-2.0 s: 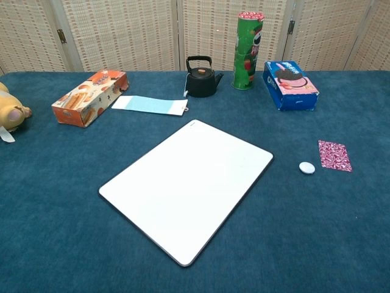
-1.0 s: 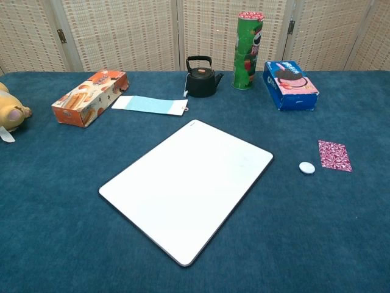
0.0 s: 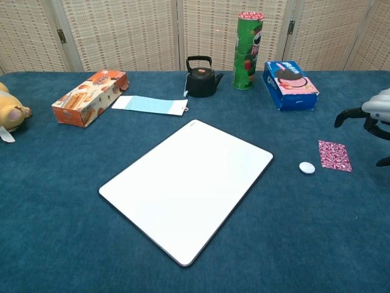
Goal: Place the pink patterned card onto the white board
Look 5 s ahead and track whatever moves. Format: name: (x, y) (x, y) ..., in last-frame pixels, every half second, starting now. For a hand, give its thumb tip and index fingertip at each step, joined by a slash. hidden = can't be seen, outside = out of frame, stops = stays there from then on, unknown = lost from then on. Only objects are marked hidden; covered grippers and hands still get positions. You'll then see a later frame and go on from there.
pink patterned card: (335, 156) (335, 156) (333, 155) (330, 153) (323, 148) (321, 145) (321, 145) (321, 145) (318, 139) (301, 131) (248, 142)
silver and black robot hand: (377, 165)/(336, 126) (356, 171)/(320, 141) (352, 170)/(316, 141) (346, 166)/(312, 137) (335, 160)/(302, 132) (332, 158)/(303, 131) (331, 157)/(308, 135) (330, 157)/(309, 136) (328, 151)/(309, 132) (311, 142)/(292, 123) (260, 154)/(236, 130)

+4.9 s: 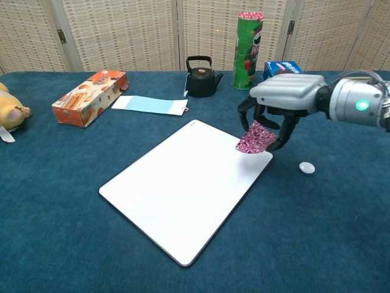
pink patterned card: (257, 139) (213, 157) stops
round white magnet: (307, 168) (307, 168) (307, 168) (307, 168) (307, 168) (307, 168) (307, 166) (271, 151) (233, 149) (219, 153) (218, 154)
silver and black robot hand: (268, 150)/(247, 130) (232, 168)/(191, 130) (284, 168)/(256, 143) (313, 174)/(292, 154) (316, 178)/(296, 159) (313, 177)/(299, 162) (312, 173)/(302, 161) (276, 158)/(266, 146) (238, 156)/(228, 144) (222, 156)/(206, 143) (258, 133)/(235, 108)

